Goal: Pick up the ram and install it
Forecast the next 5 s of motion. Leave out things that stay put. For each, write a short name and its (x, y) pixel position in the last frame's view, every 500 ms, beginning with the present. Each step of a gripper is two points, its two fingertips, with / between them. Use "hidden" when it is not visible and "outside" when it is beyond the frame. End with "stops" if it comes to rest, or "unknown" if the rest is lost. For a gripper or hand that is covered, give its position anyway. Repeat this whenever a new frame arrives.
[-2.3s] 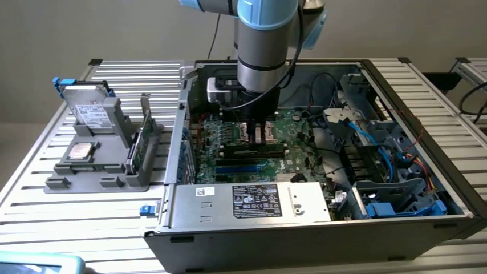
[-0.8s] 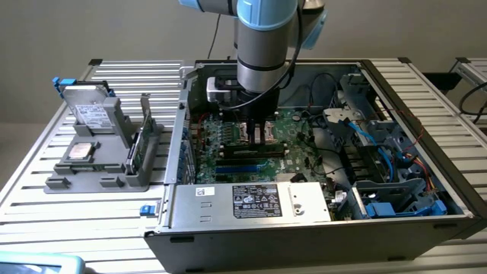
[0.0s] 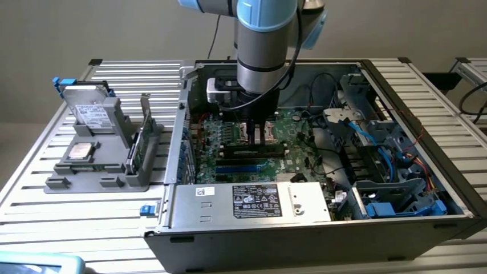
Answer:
gripper: (252, 147)/(252, 147) (251, 147)/(252, 148) (252, 142)/(252, 148) (254, 137)/(254, 143) (256, 131)/(257, 136) (258, 128)/(259, 134) stops

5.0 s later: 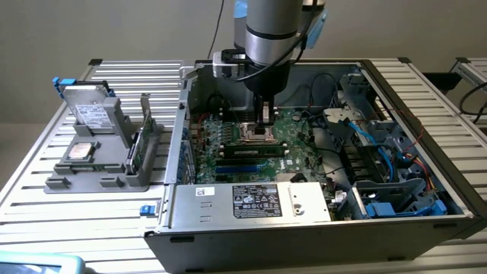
gripper: (259, 130)/(259, 130) (262, 131)/(262, 131) (262, 135)/(262, 135) (262, 137)/(262, 138) (262, 140)/(262, 140) (265, 143)/(265, 143) (265, 146)/(265, 146) (265, 144)/(265, 145) (265, 141)/(265, 141) (259, 141)/(259, 142) (251, 143)/(251, 143)

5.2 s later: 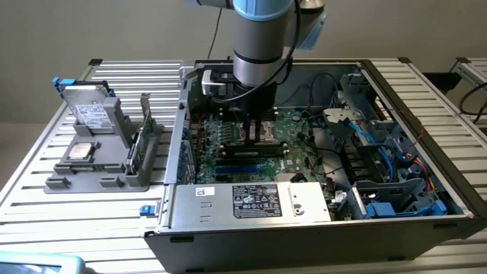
gripper: (249, 144)/(249, 144) (245, 146)/(245, 146) (245, 148)/(245, 149) (245, 146)/(245, 146) (245, 139)/(245, 139) (246, 132)/(246, 132) (250, 126)/(250, 127) (258, 122)/(258, 123) (267, 122)/(267, 122) stops

